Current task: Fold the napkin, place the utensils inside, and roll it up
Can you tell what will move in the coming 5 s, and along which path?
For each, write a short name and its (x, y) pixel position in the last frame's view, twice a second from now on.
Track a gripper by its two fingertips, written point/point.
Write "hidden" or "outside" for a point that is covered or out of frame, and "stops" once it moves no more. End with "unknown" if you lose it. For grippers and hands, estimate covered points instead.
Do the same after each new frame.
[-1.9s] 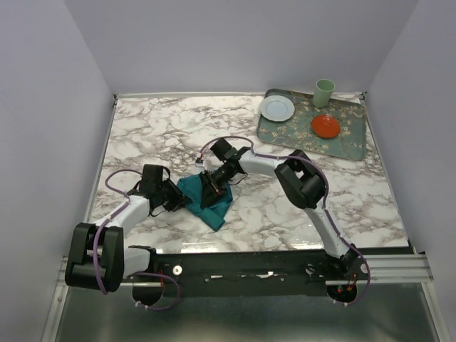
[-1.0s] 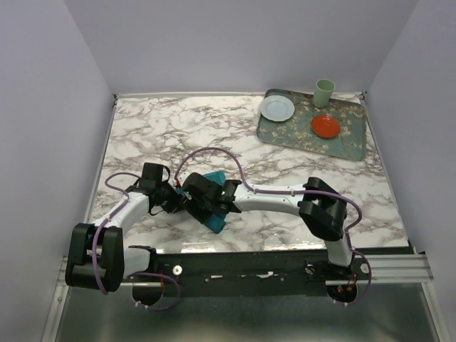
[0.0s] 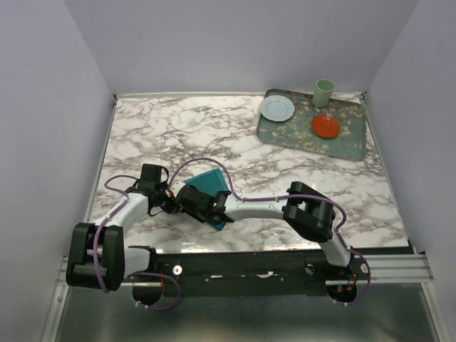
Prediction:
teal cloth napkin: (207, 197) (205, 199) (202, 197) (202, 200) (202, 200) (202, 201) (202, 202) (202, 206) (201, 209) stops
robot's left gripper: (189, 205)/(189, 205) (179, 207)/(188, 198) (174, 207)/(189, 194) (180, 209)/(192, 196) (178, 207)/(190, 196) (174, 206)/(185, 194) (180, 201)/(184, 196) (183, 199)/(183, 199) (183, 202)/(183, 202) stops
robot's right gripper: (198, 211)/(200, 209) (195, 211)/(197, 208) (190, 207)/(192, 206) (192, 208)/(193, 209) (192, 207)/(193, 208) (194, 207)/(195, 208) (193, 206)/(194, 207) (193, 206)/(193, 207) (198, 193)/(206, 191) (186, 218)/(196, 209) (184, 221)/(194, 211)

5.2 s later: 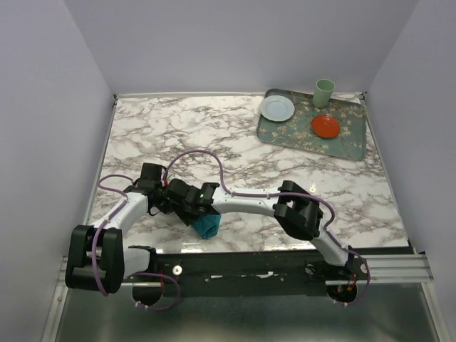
teal cloth napkin: (200, 212) (200, 210) (201, 202) (203, 201) (204, 204) (204, 205) stops
robot's left gripper: (182, 205)/(182, 205) (178, 208)/(182, 202) (170, 205)/(179, 194) (177, 205)/(189, 194) (184, 204)/(192, 193) (185, 203)/(193, 193) (191, 198)/(192, 196) stops
robot's right gripper: (186, 219)/(194, 212) (191, 214)/(193, 212) (195, 209)/(196, 207) (196, 206)/(197, 206) (196, 209)/(196, 210) (193, 205)/(194, 207) (193, 207)/(194, 208) (193, 203)/(197, 205) (190, 201)/(200, 193) (189, 209)/(197, 199) (193, 208)/(197, 203)

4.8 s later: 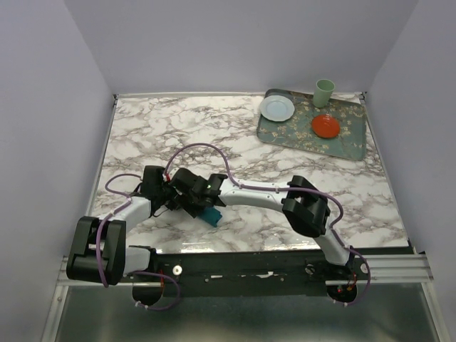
teal cloth napkin: (202, 207) (202, 207) (202, 207) (202, 206) (200, 203) (202, 205) (205, 202) (208, 199) (211, 197) (212, 195) (214, 194)
robot's left gripper: (190, 199)/(191, 198) (190, 198)/(191, 197) (185, 199)/(192, 193) (177, 203)/(185, 196) (175, 200)/(183, 194) (189, 194)/(192, 191) (193, 193)/(195, 191) (192, 190)/(196, 186) (197, 185)/(200, 182) (199, 185)/(201, 182) (201, 183)/(202, 180)
robot's right gripper: (191, 211)/(198, 202) (194, 206)/(197, 202) (192, 207)/(195, 204) (197, 204)/(199, 202) (198, 205)/(199, 204) (199, 204)/(200, 203) (201, 200)/(203, 200) (205, 196)/(207, 195) (205, 195)/(209, 194) (206, 193)/(213, 191) (216, 186)/(225, 178)

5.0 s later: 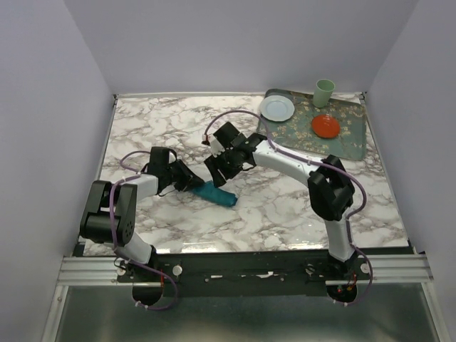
robot's left gripper: (201, 183)/(202, 180) (201, 182)/(203, 180) (201, 182)/(203, 180) (201, 182)/(203, 179) (192, 178)/(197, 173) (188, 171)/(194, 166) (201, 179)/(204, 176) stops
robot's right gripper: (216, 186)/(225, 178) (204, 197)/(212, 185) (207, 199)/(213, 187) (209, 195)/(214, 185) (208, 192)/(211, 188) (208, 192)/(211, 190) (207, 193)/(211, 193) (208, 192)/(212, 192) (213, 184)/(222, 181) (206, 203)/(215, 193) (208, 204)/(216, 192)

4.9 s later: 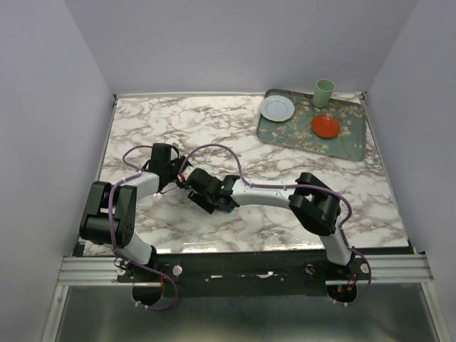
teal cloth napkin: (212, 194) (207, 193) (203, 193) (201, 195) (204, 196) (208, 197) (205, 197) (203, 199) (203, 199) (205, 192) (208, 181)
robot's left gripper: (203, 180)/(205, 178) (198, 180)/(201, 177) (185, 175)/(189, 171) (182, 166)/(186, 163) (195, 190)/(198, 188) (193, 190)/(197, 188) (173, 183)/(177, 179) stops
robot's right gripper: (208, 204)/(216, 193) (208, 196)/(215, 188) (196, 195)/(197, 195) (208, 195)/(208, 195) (210, 196)/(211, 196) (209, 200)/(216, 197) (200, 202)/(214, 188) (201, 211)/(214, 192) (202, 210)/(216, 193) (203, 206)/(213, 195) (204, 200)/(211, 194)

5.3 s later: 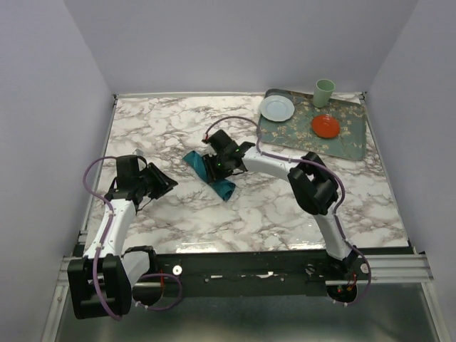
teal cloth napkin: (209, 175) (213, 158) (210, 154) (209, 155) stops
robot's left gripper: (172, 186)/(176, 182) (174, 186)/(178, 182) (179, 179)/(183, 175) (184, 163)/(187, 159) (196, 160)/(199, 156) (197, 159)/(200, 156) (199, 155)/(199, 155) (198, 154)/(198, 154) (196, 154)/(196, 154) (189, 156)/(189, 156) (187, 161)/(187, 161)
robot's right gripper: (209, 182)/(216, 179) (208, 162)/(215, 163) (205, 158)/(215, 159) (199, 165)/(215, 161) (205, 158)/(222, 156) (205, 153)/(222, 152) (206, 155)/(222, 153) (207, 157)/(224, 155) (208, 156)/(225, 154) (209, 158)/(224, 157) (211, 161)/(224, 160)

